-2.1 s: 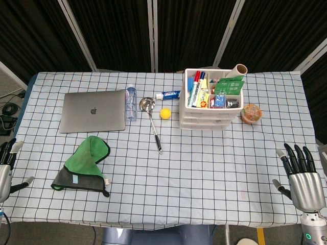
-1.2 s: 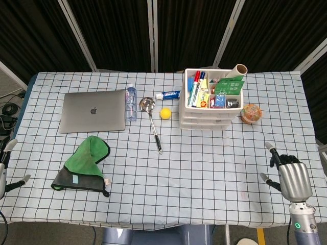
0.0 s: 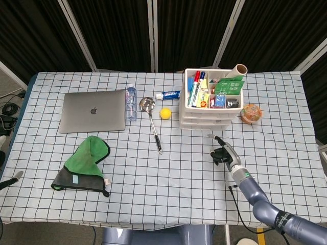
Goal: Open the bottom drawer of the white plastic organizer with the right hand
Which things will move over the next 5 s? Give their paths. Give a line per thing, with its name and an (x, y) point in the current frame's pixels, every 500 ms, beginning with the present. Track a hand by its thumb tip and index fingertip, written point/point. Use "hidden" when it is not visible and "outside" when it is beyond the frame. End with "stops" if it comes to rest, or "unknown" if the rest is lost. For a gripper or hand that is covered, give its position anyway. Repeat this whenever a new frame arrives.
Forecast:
clear plastic drawer: (203, 121) (203, 121) (203, 121) (203, 121) (203, 121) (203, 121) (202, 122) (200, 125) (198, 127) stops
left hand: (22, 171)/(5, 136) (23, 171)/(6, 136) (24, 171)/(8, 135) (25, 171)/(10, 135) (26, 171)/(11, 136) (27, 172)/(11, 136) (26, 172)/(11, 136) (27, 172)/(12, 136) stops
right hand: (212, 150)/(208, 135) (201, 147)/(199, 135) (198, 143)/(197, 131) (198, 140)/(196, 129) (199, 139)/(198, 128) (199, 138)/(199, 128) (198, 138)/(196, 129) (196, 140)/(192, 132) (191, 149)/(184, 142) (190, 158)/(183, 145) (199, 152)/(194, 135)

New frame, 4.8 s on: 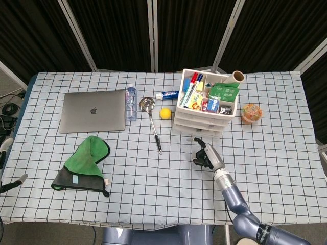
clear plastic drawer: (198, 127) (198, 127) (198, 127) (195, 135) (194, 140) (193, 145) (192, 148) stops
small green and white tile: (199, 130) (199, 130) (199, 130) (198, 135) (196, 142) (197, 149) (195, 151) (193, 151) stops
left hand: (27, 175)/(13, 138) (29, 176)/(14, 139) (30, 176)/(16, 139) (30, 176)/(16, 139) (31, 177)/(19, 141) (33, 179)/(21, 142) (32, 179)/(20, 142) (31, 179)/(19, 142) (30, 179)/(17, 142) (28, 178)/(13, 142) (24, 176)/(8, 139)
right hand: (194, 158)/(188, 139) (206, 143)/(203, 129) (209, 144)/(207, 131) (207, 145)/(206, 136) (206, 152)/(206, 143) (207, 159)/(207, 150) (204, 163)/(204, 154) (202, 168)/(201, 153) (199, 172)/(197, 156) (193, 171)/(191, 150) (193, 165)/(186, 146)

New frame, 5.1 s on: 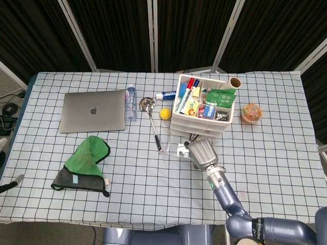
small green and white tile: (192, 152) (192, 152) (192, 152) (192, 152) (192, 152) (192, 152) (194, 152) (193, 151) (206, 146) (234, 150) (255, 161)
left hand: (24, 175)/(7, 139) (24, 174)/(7, 137) (26, 174)/(10, 137) (27, 173)/(12, 137) (27, 173)/(12, 136) (27, 173)/(12, 136) (27, 173)/(13, 136) (28, 173)/(13, 137) (29, 175)/(15, 138) (34, 180)/(23, 143) (38, 183)/(28, 146)
right hand: (193, 164)/(185, 145) (194, 158)/(185, 141) (197, 157)/(188, 141) (198, 157)/(189, 143) (197, 158)/(188, 145) (197, 157)/(189, 146) (197, 156)/(191, 147) (196, 155)/(191, 146) (209, 151)/(203, 140) (236, 155)/(233, 145) (255, 166)/(254, 156)

